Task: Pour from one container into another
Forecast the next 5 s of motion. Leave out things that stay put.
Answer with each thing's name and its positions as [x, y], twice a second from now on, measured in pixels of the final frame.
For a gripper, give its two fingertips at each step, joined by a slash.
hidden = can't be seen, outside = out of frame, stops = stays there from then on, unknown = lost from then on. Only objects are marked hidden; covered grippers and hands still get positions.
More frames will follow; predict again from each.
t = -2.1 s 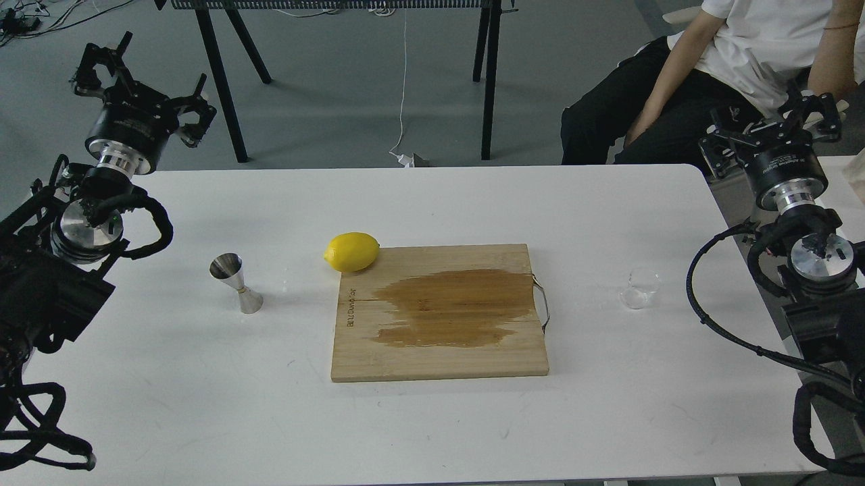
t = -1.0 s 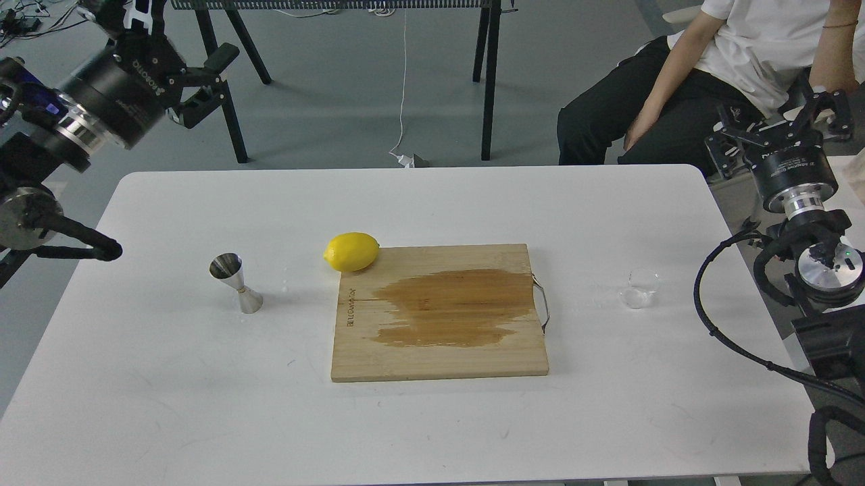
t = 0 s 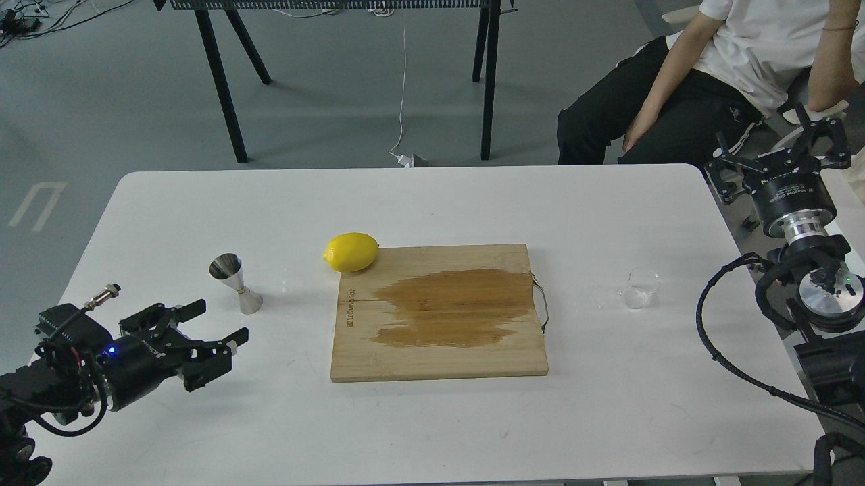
steel jigger: [236, 283] [236, 283] [236, 283] [236, 283] [241, 238] [345, 205] [449, 232] [455, 276] [451, 274] [448, 271] [445, 275]
robot's left gripper: [243, 341]/[205, 315] [262, 315]/[226, 298] [263, 291]/[235, 279] [254, 285]/[247, 282] [256, 249]/[251, 247] [378, 165]/[375, 162] [468, 258]/[466, 255] [463, 284]/[460, 281] [458, 279]/[452, 273] [460, 284]/[445, 269] [463, 287]/[444, 268]
robot's right gripper: [801, 104]/[727, 130] [801, 105]/[727, 131] [800, 107]/[727, 133] [806, 105]/[732, 132] [808, 103]/[733, 130] outside/[794, 131] outside/[841, 147] outside/[848, 145] outside/[848, 145] outside/[855, 143] outside/[856, 142]

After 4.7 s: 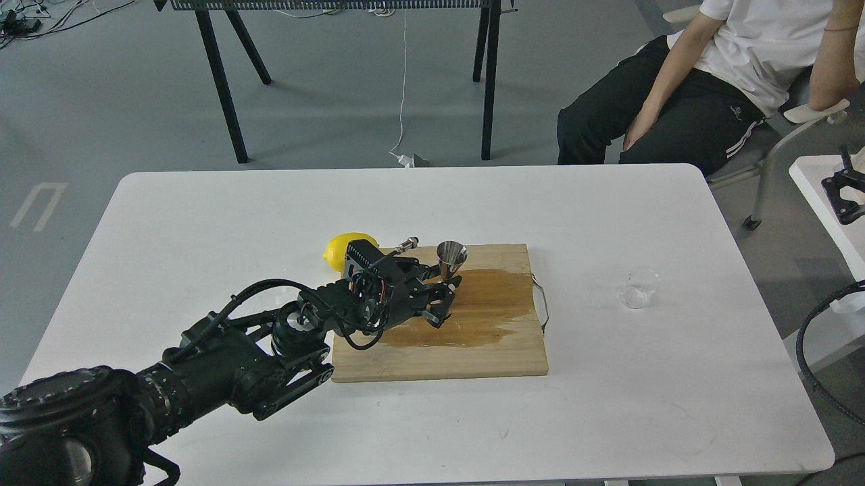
robot's left gripper: [461, 284]/[446, 269] [463, 291]/[440, 268] [438, 299]/[413, 271] [370, 267]/[333, 229] [290, 120]/[268, 136] [131, 65]/[192, 111] [77, 119]/[145, 150] [102, 119]/[167, 150] [101, 109]/[167, 140] [100, 108]/[166, 139] [98, 99]/[165, 131]
robot's right gripper: outside/[855, 142] outside/[856, 142] outside/[856, 142] outside/[850, 133] outside/[861, 181] [843, 214]/[766, 229] [772, 290]/[706, 296] [722, 301]/[665, 306] [684, 293]/[632, 298] [669, 283]/[621, 289] [648, 280]/[626, 282]

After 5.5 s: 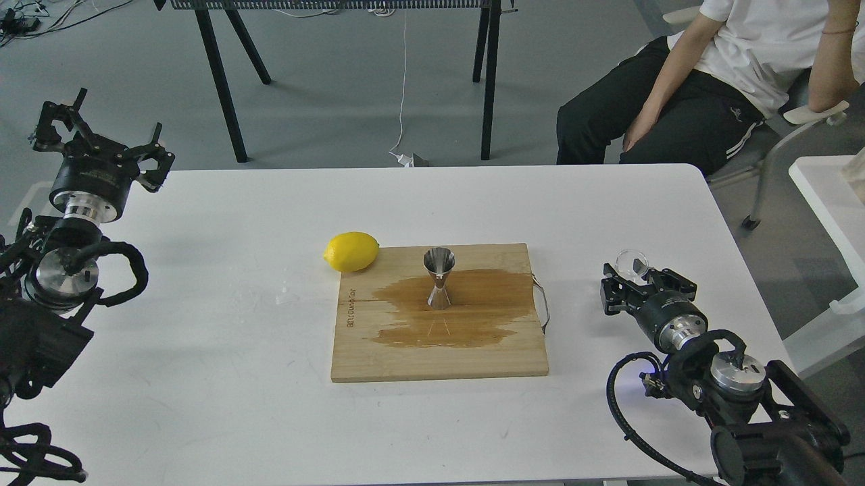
small clear glass cup: [630, 270] [554, 224] [495, 204] [478, 212] [460, 221] [452, 225] [450, 225] [447, 224] [443, 226] stops
robot's left gripper: [86, 96]/[154, 128] [82, 96]/[151, 128] [70, 95]/[140, 128] [59, 93]/[130, 126] stops
robot's right gripper: [631, 256]/[610, 259] [550, 190]/[530, 203] [502, 183]/[488, 203] [469, 192]/[459, 214] [454, 202]/[447, 224] [453, 202]/[448, 225] [449, 199]/[447, 221] [445, 199]/[446, 220] [438, 204]/[443, 224] [433, 199]/[440, 217] [430, 202]/[439, 218]

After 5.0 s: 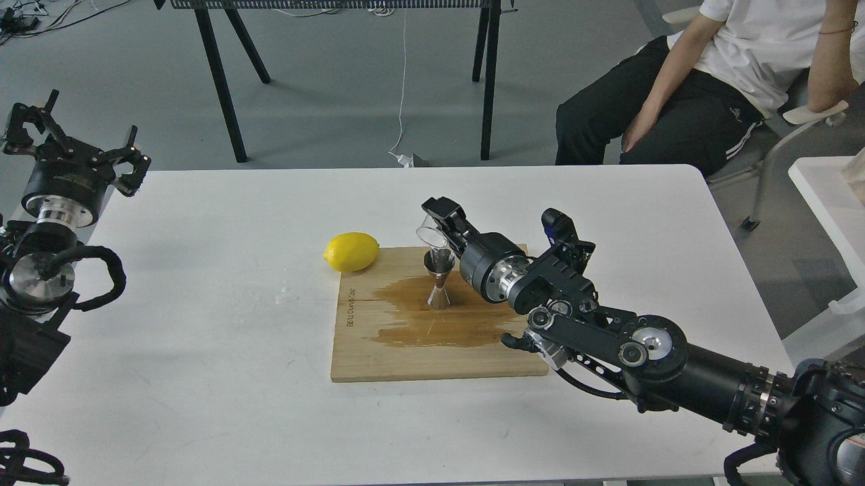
small clear glass cup: [438, 225] [434, 222] [434, 223] [445, 220] [462, 212] [539, 229] [615, 266] [636, 285] [649, 297] [656, 295] [658, 296]
robot's right gripper: [429, 202]/[439, 218] [422, 202]/[433, 217] [420, 206]/[432, 219] [429, 205]/[441, 217] [466, 179]/[471, 199] [556, 199]/[544, 221] [623, 253]/[603, 266] [650, 284]/[629, 290] [652, 287]/[630, 291] [670, 291]/[645, 292] [665, 285]/[637, 287]

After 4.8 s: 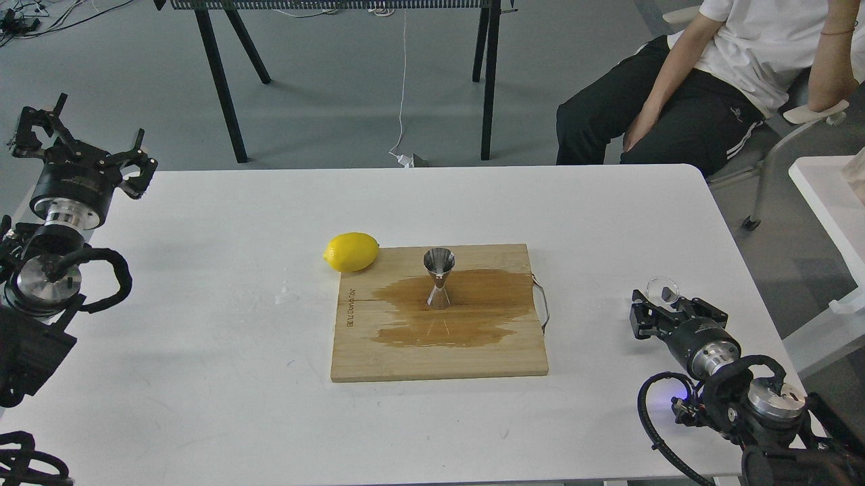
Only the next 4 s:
robot's left gripper: [67, 102]/[137, 135] [66, 102]/[136, 134] [65, 102]/[135, 134] [64, 101]/[134, 134] [64, 102]/[135, 134] [64, 101]/[134, 134] [60, 101]/[130, 134] [58, 100]/[129, 132] [58, 86]/[130, 120]
robot's right gripper: [667, 289]/[640, 291] [674, 287]/[627, 291] [660, 283]/[636, 285] [669, 286]/[632, 289] [673, 284]/[625, 288] [673, 281]/[624, 285] [703, 201]/[646, 211] [746, 78]/[675, 104] [758, 45]/[683, 71]

